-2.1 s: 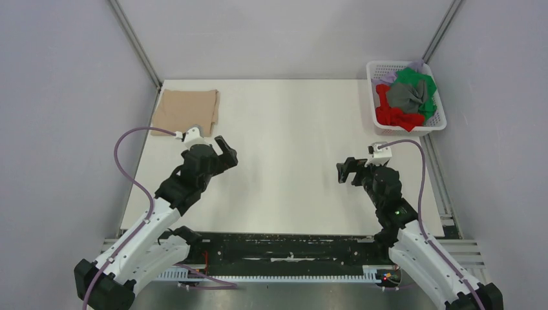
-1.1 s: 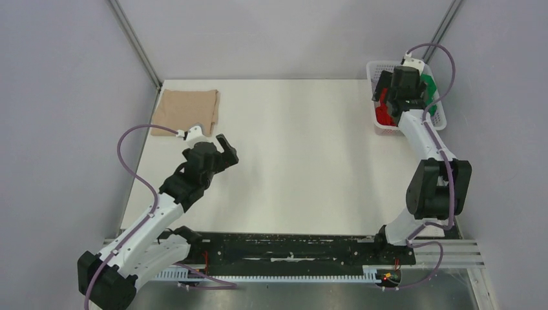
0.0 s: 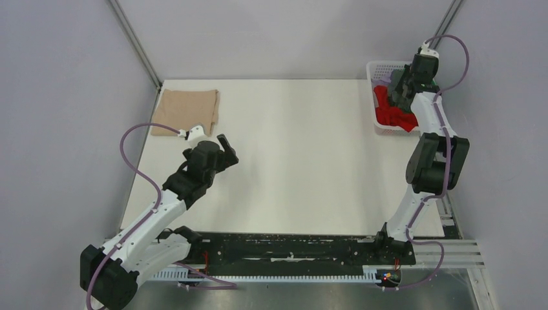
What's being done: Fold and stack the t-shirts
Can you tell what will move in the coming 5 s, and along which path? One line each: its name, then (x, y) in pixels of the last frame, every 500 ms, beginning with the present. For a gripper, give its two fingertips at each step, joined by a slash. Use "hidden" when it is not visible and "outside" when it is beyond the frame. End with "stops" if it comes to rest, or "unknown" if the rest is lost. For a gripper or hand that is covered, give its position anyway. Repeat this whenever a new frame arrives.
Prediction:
dark grey t-shirt: (406, 91) (402, 67) (387, 50) (297, 71) (282, 140) (276, 171) (276, 171) (276, 171) (276, 171) (273, 170) (267, 162)
robot's left gripper: (210, 160)/(233, 150) (212, 159)/(234, 150) (214, 159)/(236, 150) (211, 160)/(232, 150) (201, 166)/(223, 155) (210, 178)/(231, 167) (211, 187)/(229, 174) (221, 177)/(223, 176) (222, 175)/(222, 175) (220, 167)/(220, 167) (203, 138)/(203, 138)
robot's right gripper: (404, 87)/(405, 87) (414, 28)/(415, 28) outside (298, 10)/(298, 10) (314, 111)/(318, 109) (349, 153)/(374, 153) (317, 138)/(339, 131) (301, 136)/(316, 130) (307, 139)/(320, 133) (318, 134)/(319, 134) (339, 109)/(339, 109)

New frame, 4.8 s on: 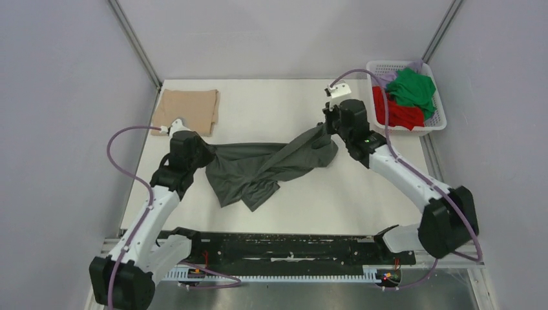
dark grey t-shirt: (266, 166) (269, 153) (268, 175) (277, 195) stops
robot's left gripper: (214, 148)/(214, 148) (166, 128)/(166, 128) (142, 137)/(142, 137) (209, 146)/(225, 133) (215, 151)/(233, 138) (229, 195)/(251, 188) (242, 199)/(250, 197) (245, 191)/(251, 189) (243, 189)/(249, 187) (244, 188)/(244, 188) (248, 155)/(248, 155)
robot's right gripper: (328, 115)/(328, 115) (361, 106)/(361, 106) (398, 103)/(398, 103) (347, 126)/(362, 124) (336, 135)/(361, 134) (325, 177)/(347, 175) (325, 176)/(347, 175) stops

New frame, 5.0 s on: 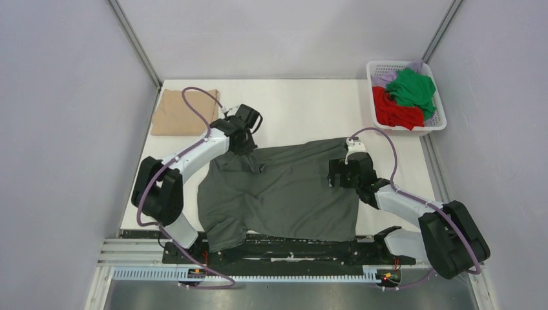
dark grey t-shirt: (278, 193) (275, 182) (275, 182) (275, 182) (275, 181) (278, 172) (282, 160) (283, 155) stops
robot's left gripper: (247, 151)/(247, 151) (243, 107)/(243, 107) (236, 103)/(257, 99) (232, 132)/(254, 127) (237, 144)/(258, 138) (240, 130)/(260, 125) (247, 121)/(266, 114) (251, 115)/(270, 108) (237, 150)/(261, 144) (213, 214)/(235, 206) (225, 220)/(233, 217)
robot's right gripper: (329, 176)/(351, 175) (328, 178)/(351, 175) (329, 179)/(352, 175) (328, 158)/(352, 156) (326, 152)/(349, 152) (326, 135)/(347, 137) (329, 118)/(350, 121) (333, 117)/(354, 120) (352, 144)/(376, 149) (357, 160)/(380, 167) (357, 168)/(381, 175)

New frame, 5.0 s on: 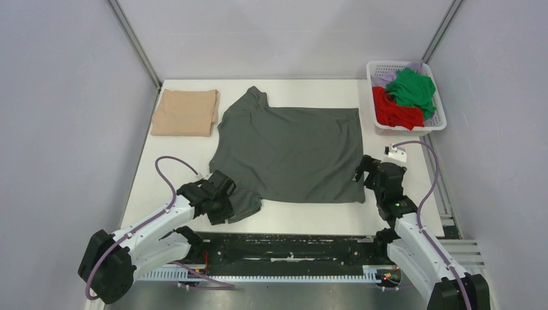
robot's left gripper: (225, 220)/(233, 217) (234, 221)/(234, 221) (232, 224)/(232, 224) (230, 226)/(230, 226) (230, 226)/(230, 226) (229, 227)/(229, 227) (228, 227)/(228, 227) (233, 224)/(233, 224) (243, 185)/(243, 185) (235, 159)/(235, 159) (234, 146)/(234, 146)
robot's right gripper: (357, 168)/(381, 175) (361, 172)/(385, 180) (354, 188)/(371, 192) (352, 194)/(367, 197) (353, 198)/(362, 200) (353, 200)/(361, 203) (356, 207)/(359, 207) (357, 207)/(358, 207) (356, 190)/(357, 190) (356, 169)/(357, 170) (355, 158)/(357, 158)

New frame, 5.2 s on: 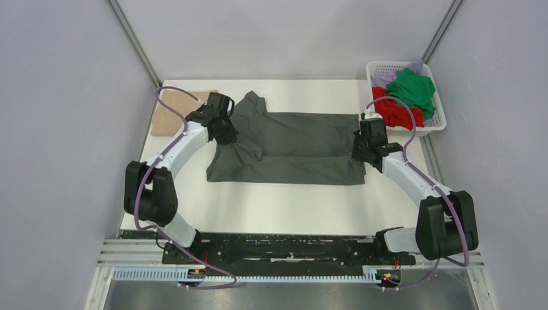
dark grey t-shirt: (284, 146) (284, 146) (284, 146) (284, 150) (284, 165) (285, 173) (285, 177) stops
robot's left gripper: (234, 140)/(235, 139) (222, 135)/(243, 124) (232, 163)/(252, 153) (228, 175)/(247, 165) (227, 199)/(246, 187) (221, 211)/(240, 198) (220, 212)/(239, 199) (221, 204)/(240, 191) (225, 157)/(248, 146) (243, 112)/(264, 109) (242, 117)/(260, 116)
robot's right gripper: (355, 153)/(358, 154) (344, 138)/(369, 139) (326, 165)/(347, 164) (331, 173)/(352, 172) (334, 187)/(356, 187) (334, 194)/(356, 197) (335, 198)/(356, 203) (334, 198)/(356, 202) (332, 161)/(355, 164) (339, 150)/(364, 153) (341, 154)/(365, 156)

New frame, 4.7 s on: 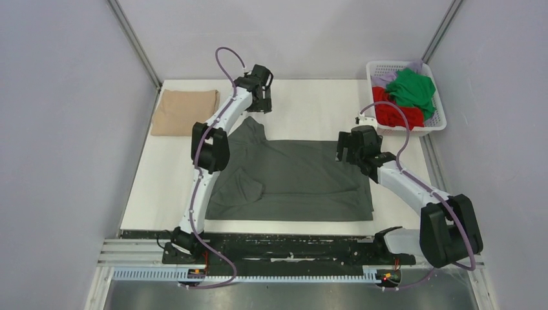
dark grey t-shirt: (285, 179) (285, 179) (285, 179) (285, 179) (285, 179) (286, 180) (286, 180) (287, 182) (288, 185) (289, 189) (290, 193)
robot's left gripper: (243, 113)/(263, 112) (243, 117)/(257, 116) (247, 120)/(252, 120) (246, 124)/(246, 124) (244, 126)/(244, 126) (240, 128)/(240, 128) (239, 130)/(239, 130) (235, 135)/(235, 135) (231, 145)/(231, 145) (229, 162)/(229, 162) (228, 178)/(228, 178)
robot's right gripper: (340, 152)/(365, 155) (342, 155)/(366, 157) (349, 153)/(374, 156) (346, 141)/(370, 144) (348, 137)/(369, 141) (353, 141)/(367, 144) (359, 142)/(360, 143) (359, 144)/(359, 144) (359, 144)/(359, 144) (363, 145)/(363, 145) (360, 151)/(360, 151)

